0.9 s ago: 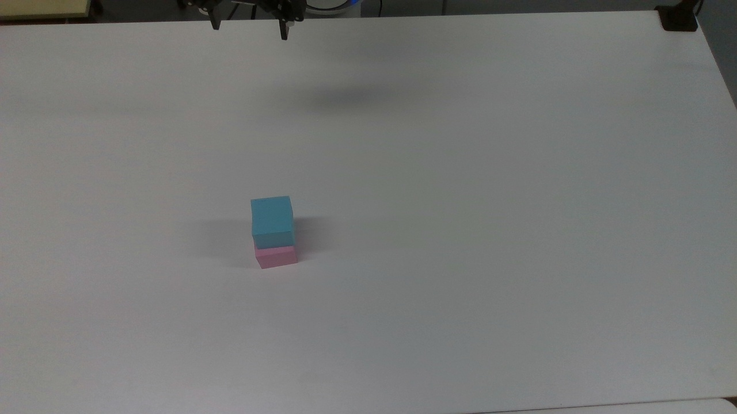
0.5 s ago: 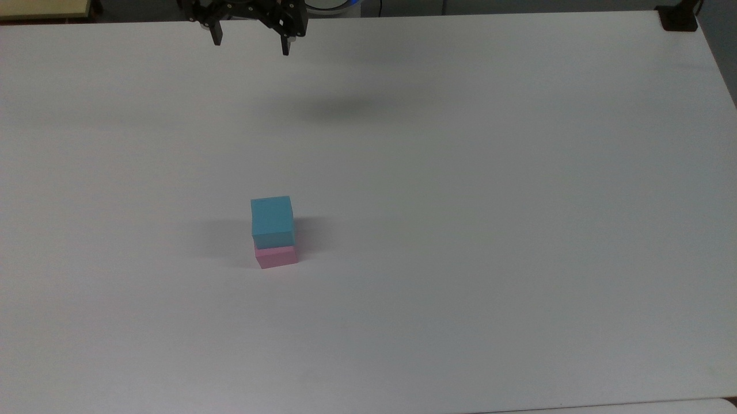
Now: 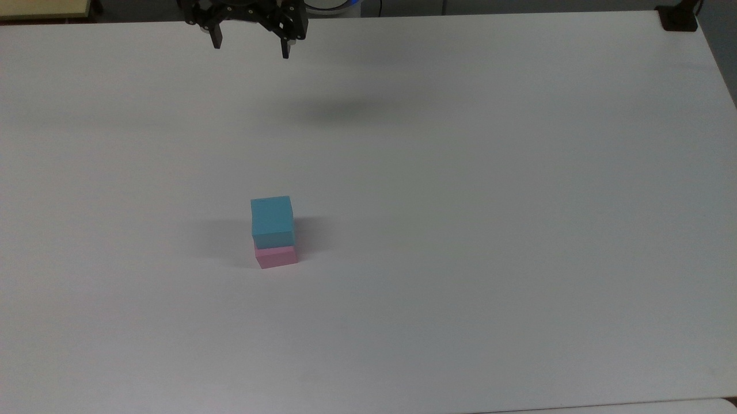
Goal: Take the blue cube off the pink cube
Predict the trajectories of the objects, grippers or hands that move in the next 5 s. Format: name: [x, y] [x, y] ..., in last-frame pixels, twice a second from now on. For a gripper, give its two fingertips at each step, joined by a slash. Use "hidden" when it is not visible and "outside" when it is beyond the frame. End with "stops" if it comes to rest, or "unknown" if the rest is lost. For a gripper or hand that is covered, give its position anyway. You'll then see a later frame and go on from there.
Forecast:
blue cube: [273, 222] [273, 222] [273, 222] [273, 222] [273, 222] [273, 214] [334, 183] [397, 180] [427, 194] stops
gripper: [223, 45]/[285, 54] [218, 62]/[280, 71] [222, 134]/[284, 141] [244, 203]/[301, 207] [254, 230]/[305, 233] [255, 220]/[293, 221] [313, 190]/[350, 188] [391, 187]/[423, 187] [425, 207]/[454, 208] [408, 199]/[459, 203] [337, 123]/[395, 131]

